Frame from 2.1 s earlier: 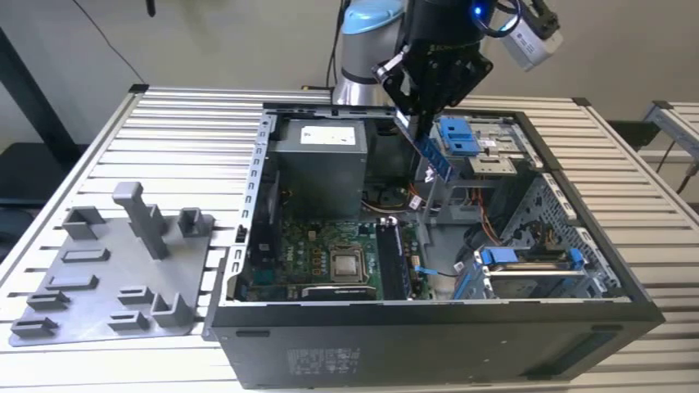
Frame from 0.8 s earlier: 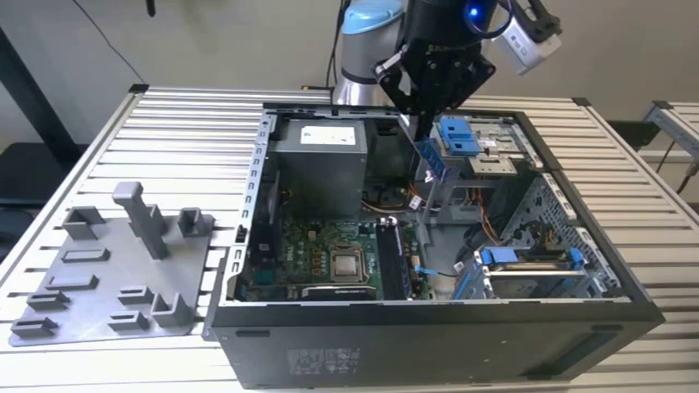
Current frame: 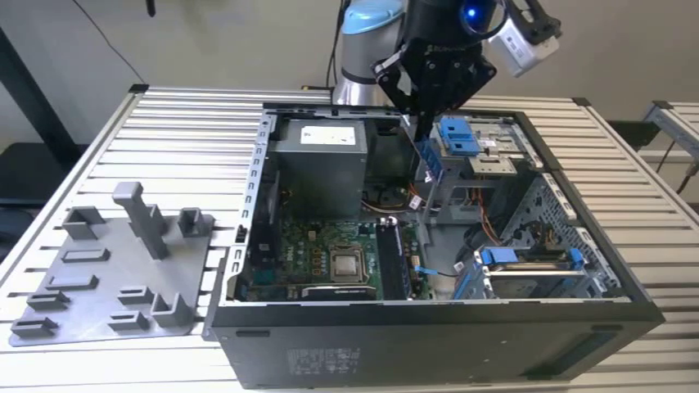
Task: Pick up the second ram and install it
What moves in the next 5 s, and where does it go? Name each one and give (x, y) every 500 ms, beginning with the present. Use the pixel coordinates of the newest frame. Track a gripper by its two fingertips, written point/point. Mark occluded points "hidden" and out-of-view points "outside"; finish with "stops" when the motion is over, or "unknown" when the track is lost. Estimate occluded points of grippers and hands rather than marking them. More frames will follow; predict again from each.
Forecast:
RAM stick with white label: (422, 145) (422, 145) (422, 145) (421, 146) (421, 148) (420, 152) (419, 155) (419, 158) (418, 162) (418, 165) (417, 169)
gripper: (421, 135)/(418, 135) (421, 136)/(418, 136) (421, 136)/(418, 137) (421, 136)/(418, 137) (421, 139)/(417, 139) (420, 143)/(416, 143) (419, 146)/(416, 146) (419, 149)/(415, 149) (418, 152)/(415, 152) stops

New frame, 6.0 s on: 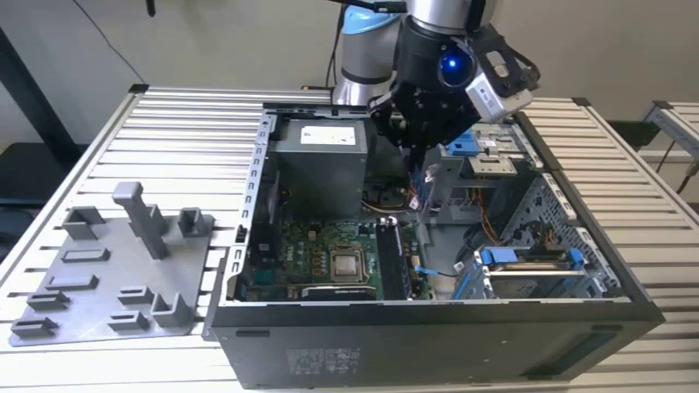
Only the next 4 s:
RAM stick with white label: (416, 176) (415, 178) (415, 180) (414, 182) (413, 185) (412, 187) (412, 190) stops
gripper: (415, 165)/(412, 165) (415, 167)/(412, 167) (414, 169)/(411, 169) (414, 171)/(411, 171) (413, 174)/(410, 174) (412, 177)/(409, 177) (412, 179)/(409, 179) stops

